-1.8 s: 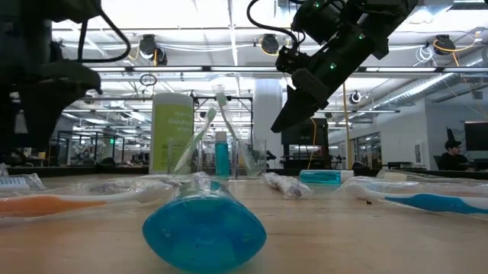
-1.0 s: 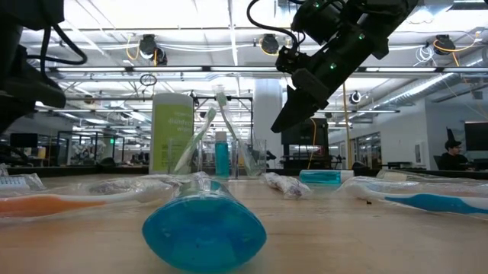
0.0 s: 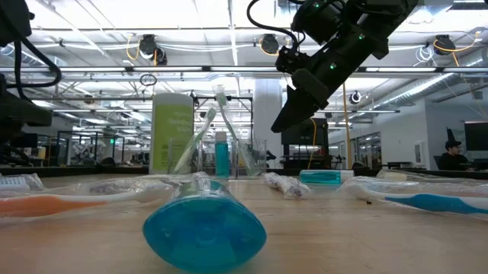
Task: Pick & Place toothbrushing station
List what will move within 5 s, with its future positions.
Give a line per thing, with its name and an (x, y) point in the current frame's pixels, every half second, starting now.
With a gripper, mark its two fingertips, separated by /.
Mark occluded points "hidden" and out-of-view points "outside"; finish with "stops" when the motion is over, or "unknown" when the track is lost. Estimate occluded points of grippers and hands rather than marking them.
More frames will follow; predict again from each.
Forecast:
wrapped gray toothbrush: (2, 174) (4, 174) (4, 174) (56, 138) (121, 93) (176, 66) (188, 105) (199, 137) (203, 139) stops
robot's left gripper: outside outside outside (18, 174)/(21, 174) (144, 67)/(145, 66) (186, 57)/(187, 57) (204, 99)/(205, 99) (209, 123)/(211, 123) (211, 125)/(213, 125) (209, 124)/(221, 123) (200, 100)/(213, 98)
robot's right gripper: (273, 130)/(276, 130) (273, 130)/(276, 130) (273, 130)/(276, 130) (273, 130)/(276, 130) (272, 129)/(275, 129) (271, 128)/(274, 128) (267, 124)/(271, 125) (267, 124)/(271, 125) (267, 124)/(271, 125) (269, 126)/(272, 127) (291, 145)/(294, 142)

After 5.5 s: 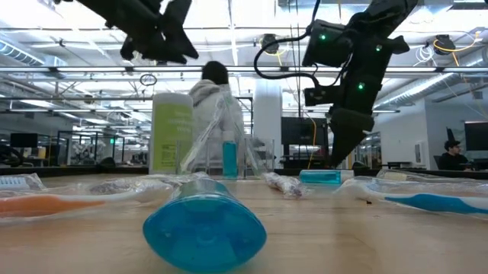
small blue mouthwash bottle: (326, 177) (326, 177) (326, 177) (326, 177) (326, 177) (326, 177) (326, 177) (326, 176) (310, 151) (279, 126) (242, 113)
robot's left gripper: (187, 61)/(198, 56) (188, 61)/(198, 55) (188, 60)/(198, 55) (188, 60)/(198, 55) (189, 60)/(198, 54) (189, 60)/(199, 54) (189, 60)/(198, 54) (189, 60)/(198, 54) (189, 59)/(198, 54) (178, 35)/(186, 30) (175, 42)/(183, 38)
robot's right gripper: (333, 165)/(334, 160) (344, 167)/(344, 161) (350, 151)/(350, 149) (345, 156)/(344, 155) (347, 158)/(348, 157) (345, 174)/(347, 172) (344, 179)/(345, 176) (346, 180)/(346, 179) (334, 162)/(334, 162) (285, 100)/(285, 99) (247, 91)/(244, 85)

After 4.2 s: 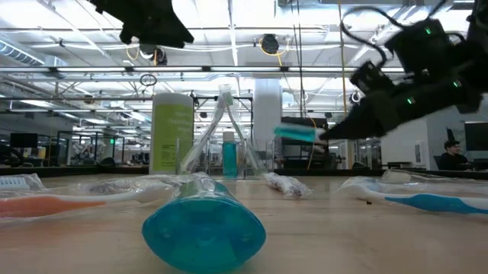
small blue mouthwash bottle: (300, 134) (264, 121) (228, 107) (233, 120) (237, 134) (232, 136) (226, 131) (224, 129) (224, 130) (225, 130) (214, 153)
robot's left gripper: (185, 45)/(193, 40) (176, 41)/(183, 37) stops
robot's right gripper: (318, 137)/(318, 137) (267, 84)/(266, 82) (250, 102)/(245, 95) (254, 111)/(249, 104) (254, 121)/(246, 115) (249, 123)/(239, 115) (244, 120)/(236, 111) (242, 119)/(236, 111) (242, 119)/(235, 110) (242, 119)/(235, 110) (246, 123)/(235, 108)

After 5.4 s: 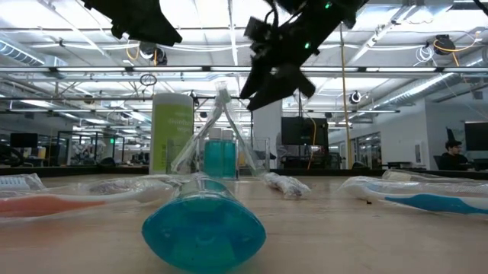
wrapped orange toothbrush: (431, 179) (431, 179) (432, 179) (429, 180) (396, 162) (329, 119) (261, 75) (242, 99) (244, 124) (246, 131) (247, 132)
robot's right gripper: (249, 107)/(243, 96) (327, 126)/(324, 124) (420, 172)/(427, 165) (432, 195)/(437, 187) (410, 193)/(411, 192) (304, 113)/(304, 114) (248, 39)/(248, 39) (236, 89)/(236, 89) (237, 105)/(237, 105) (241, 122)/(242, 122) (241, 126)/(244, 126)

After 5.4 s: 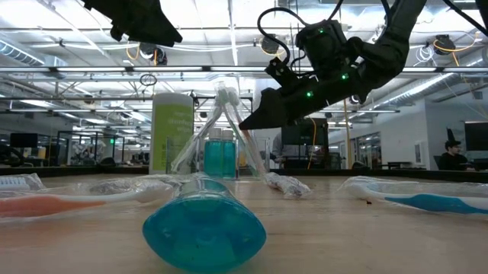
wrapped black toothbrush: (149, 183) (149, 183) (149, 183) (149, 183) (140, 184) (142, 183) (148, 129) (168, 77) (185, 64) (198, 78) (199, 92)
robot's left gripper: (174, 44)/(182, 40) (176, 53)/(181, 43) (176, 110)/(182, 102) (181, 169)/(190, 163) (181, 183)/(188, 180) (185, 181)/(186, 181) (196, 134)/(197, 133) (195, 51)/(196, 50) (195, 49)/(197, 48) (207, 67)/(208, 67) (214, 93)/(215, 93)
robot's right gripper: (240, 127)/(246, 127) (239, 127)/(246, 126) (253, 101)/(260, 104) (257, 86)/(261, 89) (257, 86)/(261, 89) (257, 85)/(261, 89) (257, 86)/(261, 89) (258, 86)/(261, 89) stops

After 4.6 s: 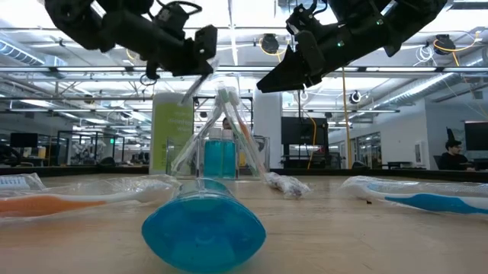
wrapped black toothbrush: (201, 81) (199, 95) (197, 110) (196, 121) (196, 131) stops
robot's left gripper: (211, 70)/(212, 70) (214, 99)/(215, 99) (213, 102)/(215, 103) (205, 114)/(208, 114) (207, 118)/(212, 120) (210, 119)/(215, 120) (205, 114)/(210, 116) (202, 105)/(208, 107) (199, 110)/(204, 111) (199, 81)/(204, 79) (200, 109)/(207, 104)
robot's right gripper: (258, 87)/(262, 90) (259, 90)/(263, 92) (261, 93)/(264, 95) (261, 93)/(264, 95) (261, 93)/(264, 95) (261, 93)/(264, 95) (261, 93)/(264, 96) (262, 94)/(265, 96) stops

